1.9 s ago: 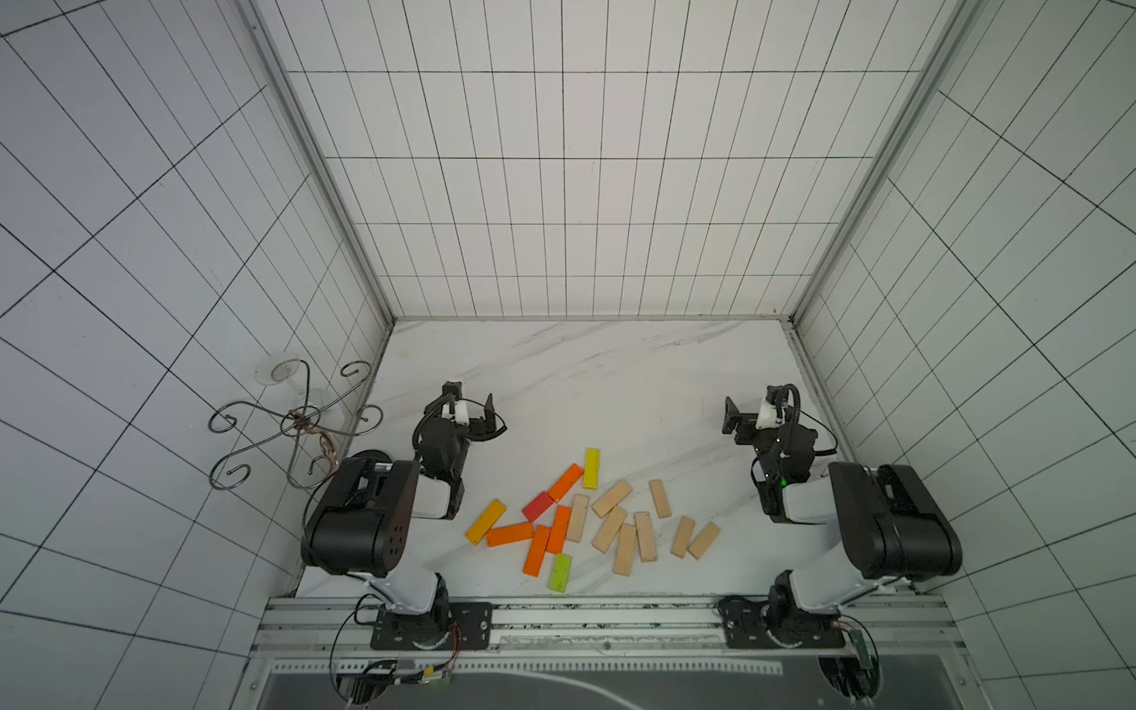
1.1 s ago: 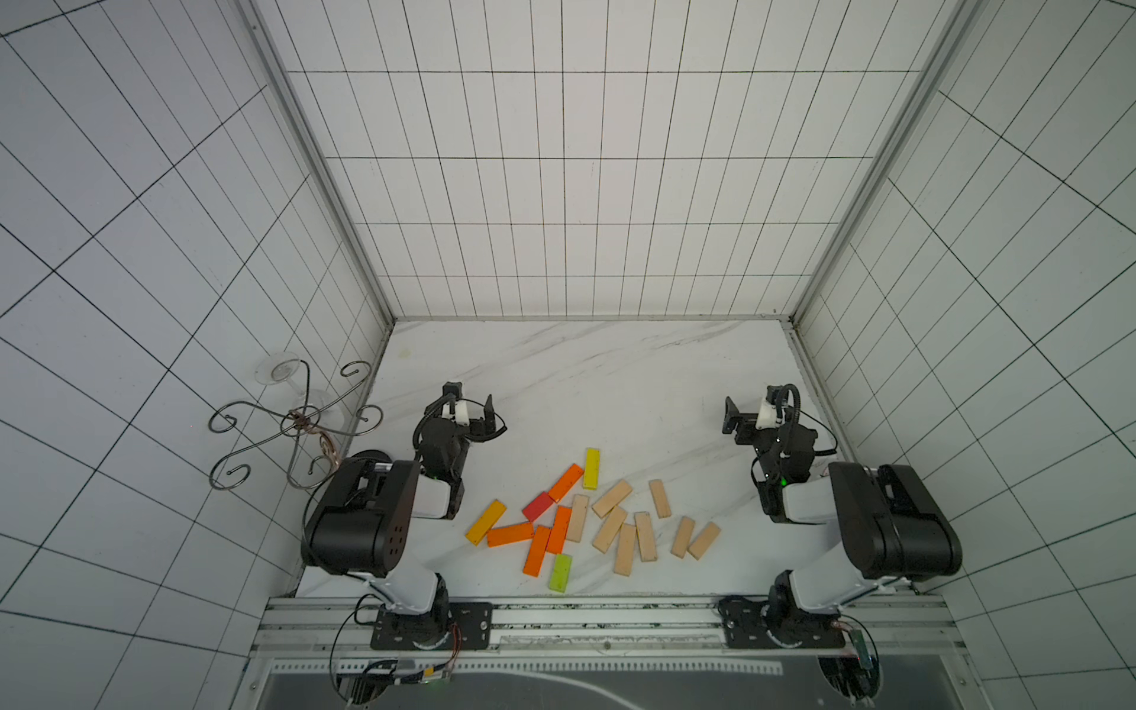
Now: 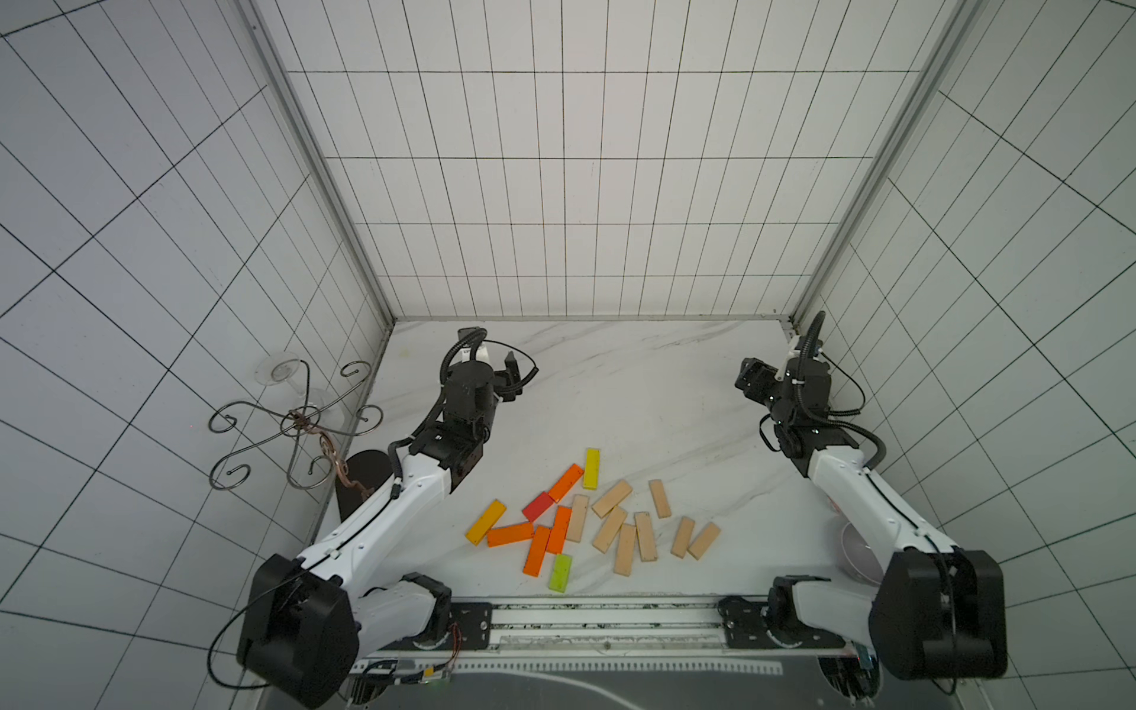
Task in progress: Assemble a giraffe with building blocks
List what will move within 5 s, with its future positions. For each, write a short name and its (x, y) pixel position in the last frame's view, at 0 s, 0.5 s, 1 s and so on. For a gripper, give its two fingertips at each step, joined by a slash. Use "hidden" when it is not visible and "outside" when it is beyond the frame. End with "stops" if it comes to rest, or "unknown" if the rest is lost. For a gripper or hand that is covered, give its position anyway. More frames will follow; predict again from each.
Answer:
robot's left gripper: (472, 360)/(510, 356) (501, 426)/(540, 430) (484, 455)/(526, 455) (478, 457)/(520, 454) (476, 456)/(519, 453) (464, 450)/(506, 442) (466, 455)/(508, 447) (497, 473)/(530, 468) (539, 557)/(566, 560) (543, 569)/(574, 572) (559, 565)/(574, 568)
robot's right gripper: (743, 361)/(776, 376) (656, 437)/(683, 440) (611, 452)/(638, 454) (593, 447)/(620, 453) (587, 463)/(614, 467) (568, 479)/(593, 482) (579, 482)/(605, 487) (584, 485)/(609, 490) (613, 470)/(638, 478) (621, 468)/(645, 476) (625, 465)/(649, 474)

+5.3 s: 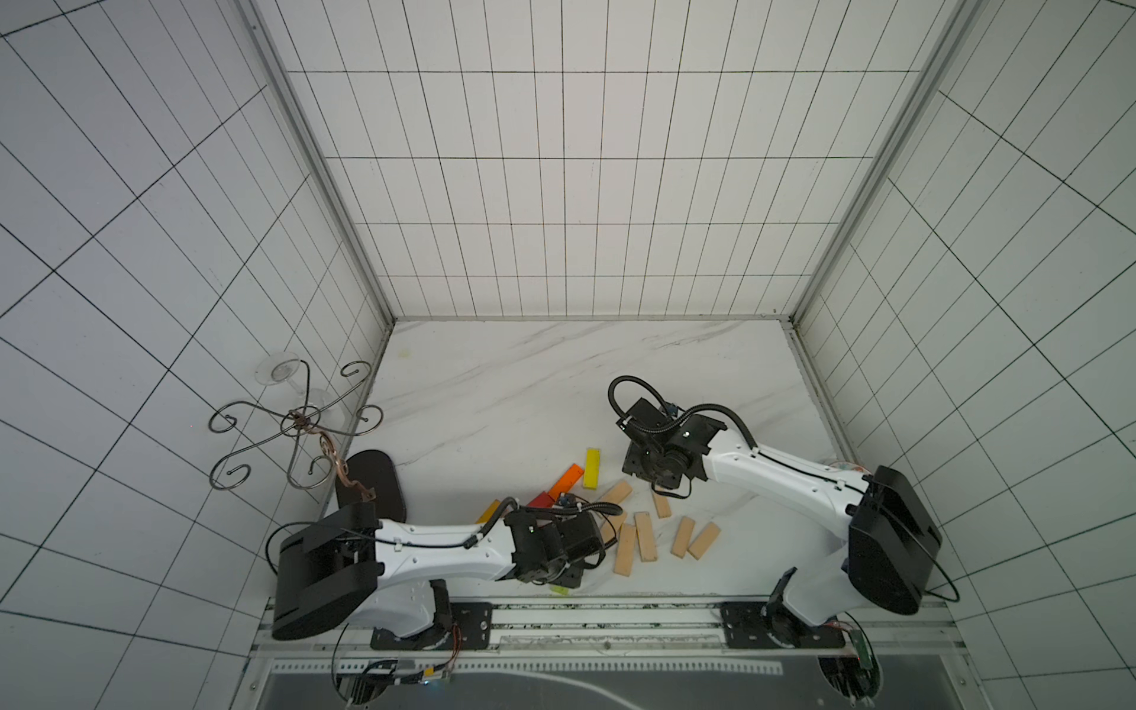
lime green block: (563, 575) hidden hidden hidden (634, 403) (634, 403) (634, 403) (634, 403) (634, 403) hidden hidden
robot's left gripper: (557, 567)/(576, 571) (558, 567)/(571, 571) (576, 431)/(589, 434) (622, 365)/(631, 370) (636, 391)/(643, 398) (631, 387)/(650, 410) (556, 301)/(597, 313) (529, 396)/(567, 401) (522, 413)/(560, 418) stops
robot's right gripper: (630, 462)/(654, 472) (641, 456)/(664, 467) (691, 418)/(711, 434) (720, 420)/(738, 438) (729, 432)/(747, 450) (729, 432)/(749, 450) (694, 413)/(727, 420) (646, 400)/(674, 387) (626, 400)/(651, 385) (620, 408)/(644, 392) (625, 408)/(643, 398)

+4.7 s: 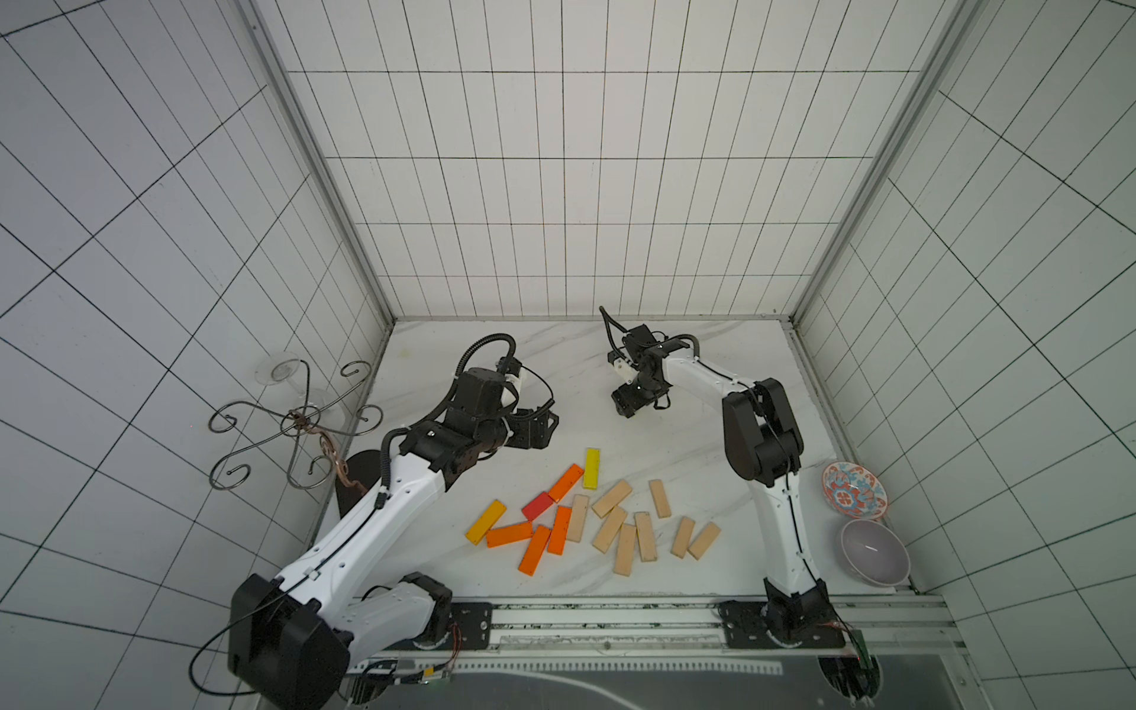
robot's left gripper: (519, 417)/(557, 420) (519, 417)/(556, 420) (520, 417)/(557, 420) (519, 416)/(556, 419) (515, 417)/(553, 420) (513, 428)/(550, 431) (509, 445)/(546, 447) (508, 447)/(545, 450) (520, 461)/(554, 465) stops
robot's right gripper: (620, 412)/(643, 396) (631, 392)/(652, 386) (639, 368)/(660, 372) (635, 368)/(658, 373) (630, 359)/(663, 365) (655, 365)/(692, 370) (612, 455)/(644, 463) (604, 472)/(630, 485) (609, 486)/(633, 499) (608, 489)/(628, 499) (617, 485)/(629, 491)

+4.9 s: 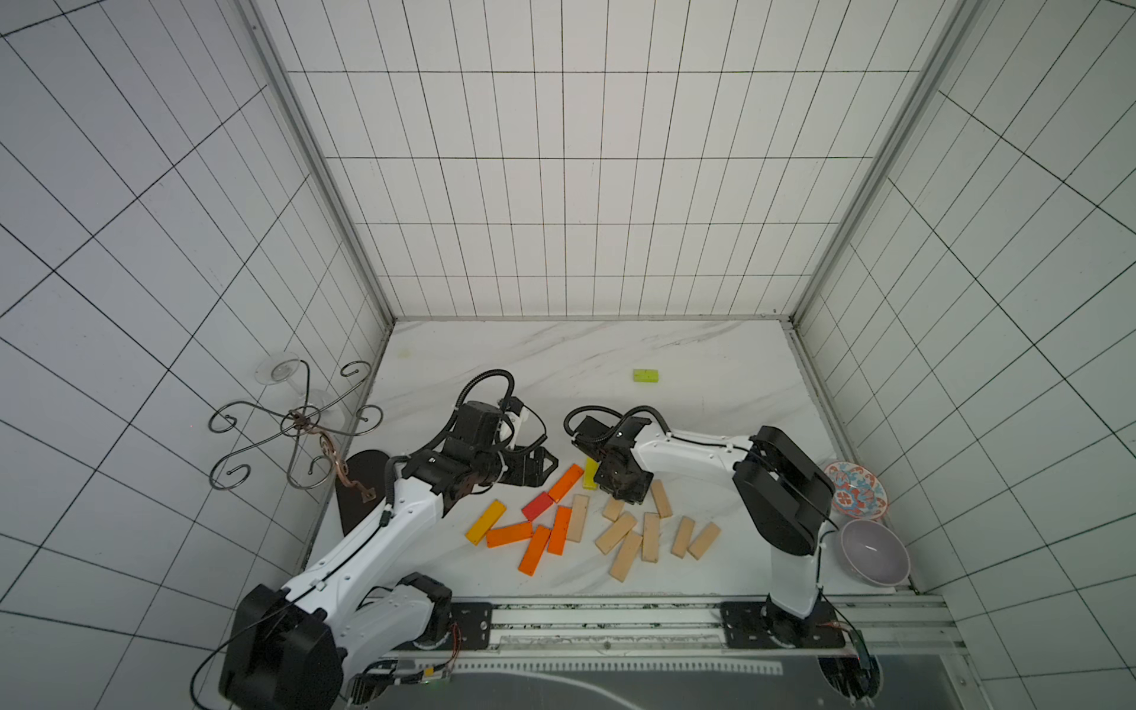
plain wooden block: (619, 501) (641, 461) (662, 421) (672, 405) (674, 406) (676, 406) (673, 394) (671, 389) stops
robot's left gripper: (523, 460)/(556, 463) (525, 460)/(558, 463) (542, 435)/(574, 436) stops
robot's right gripper: (616, 488)/(628, 494) (636, 426)/(648, 431) (667, 401)/(679, 403) (663, 396)/(685, 397) (667, 399)/(687, 400) (673, 410)/(684, 410) (670, 396)/(681, 397) (665, 388)/(676, 389) stops

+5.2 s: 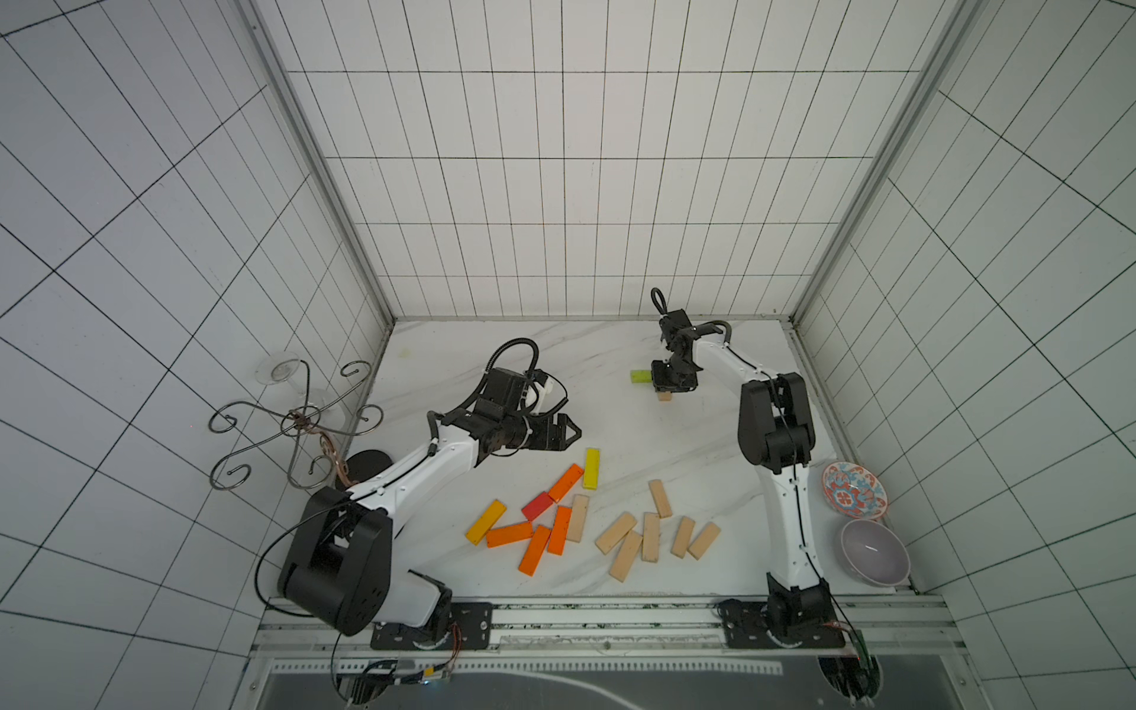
plain wooden block: (650, 536) (650, 536) (650, 536) (650, 536) (650, 536) (650, 536) (650, 536) (651, 536) (651, 536) (678, 491) (682, 446)
robot's left gripper: (550, 433)/(580, 434) (550, 433)/(580, 434) (543, 429)/(574, 431) (526, 447)/(559, 449) (519, 460)/(553, 462) (537, 474)/(568, 480) (559, 489)/(587, 497) (563, 491)/(591, 499) (563, 491)/(591, 499) (567, 481)/(595, 488) (576, 459)/(603, 466)
robot's right gripper: (656, 390)/(668, 390) (651, 390)/(671, 390) (651, 370)/(676, 371) (620, 446)/(644, 445) (601, 502)/(627, 504) (631, 528)/(655, 534) (640, 526)/(661, 532) (644, 525)/(662, 530) (648, 527)/(662, 529) (681, 468)/(695, 470) (676, 436)/(688, 436)

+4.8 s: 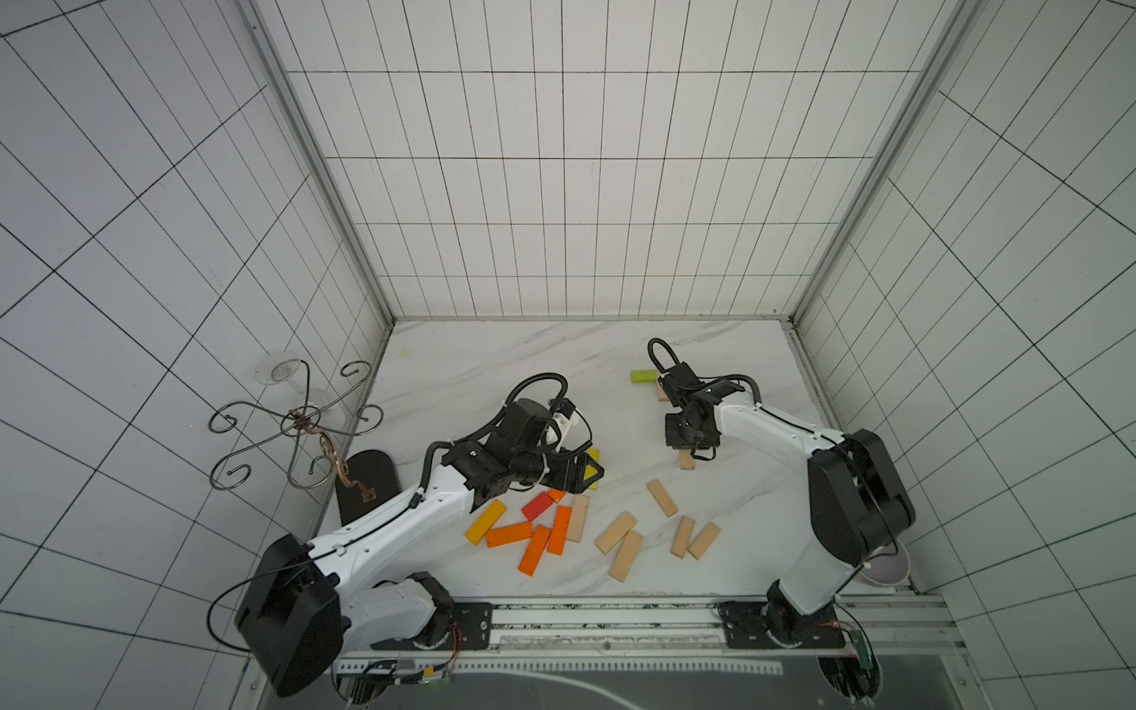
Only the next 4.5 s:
plain wooden block: (685, 451) (678, 439) (675, 435) (676, 435) (677, 435) (678, 433) (673, 422) stops
robot's left gripper: (575, 465)/(602, 472) (575, 455)/(602, 461) (576, 454)/(602, 460) (574, 451)/(600, 456) stops
robot's right gripper: (679, 440)/(692, 440) (670, 428)/(682, 428) (660, 416)/(687, 415) (664, 425)/(685, 424) (674, 436)/(685, 436) (672, 434)/(683, 433) (667, 425)/(678, 425) stops

